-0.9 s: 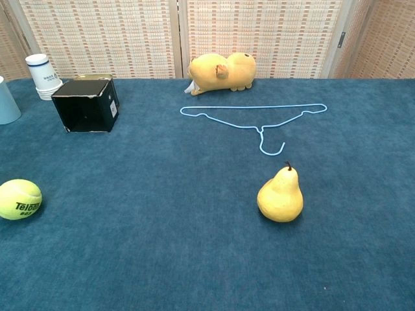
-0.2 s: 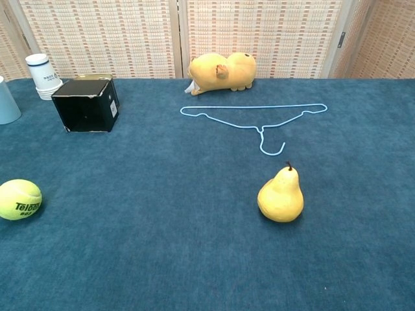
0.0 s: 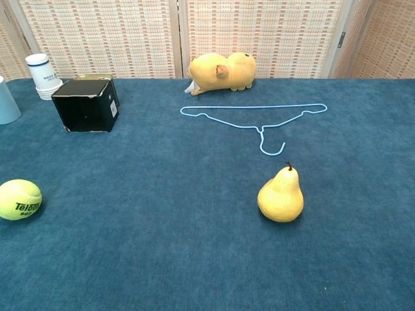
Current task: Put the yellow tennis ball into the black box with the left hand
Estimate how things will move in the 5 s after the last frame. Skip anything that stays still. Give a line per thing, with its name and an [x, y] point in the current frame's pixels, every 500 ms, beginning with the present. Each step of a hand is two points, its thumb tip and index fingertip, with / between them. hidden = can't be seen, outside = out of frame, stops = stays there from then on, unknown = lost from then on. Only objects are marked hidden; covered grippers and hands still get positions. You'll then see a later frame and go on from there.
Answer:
yellow tennis ball: [19, 200] [18, 201] [16, 203] [16, 203] [22, 196] [39, 180] [53, 168] [62, 155] [68, 146] [76, 137] [85, 117]
left robot hand: outside outside outside outside [33, 227]/[14, 234] [50, 205]/[30, 214] [63, 193]/[43, 200] [77, 181]/[58, 185] [84, 170]/[66, 173] [97, 167]/[83, 163] [109, 169]/[110, 142]

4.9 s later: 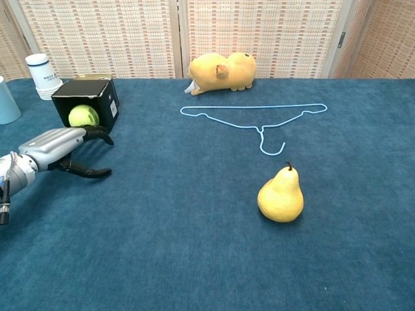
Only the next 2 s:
yellow tennis ball: [84, 119] [89, 111] [89, 113] stops
left robot hand: [111, 171]/[112, 144] [102, 163]/[99, 132] [99, 161]/[97, 129] [90, 162]/[89, 129] [64, 174]/[65, 138]

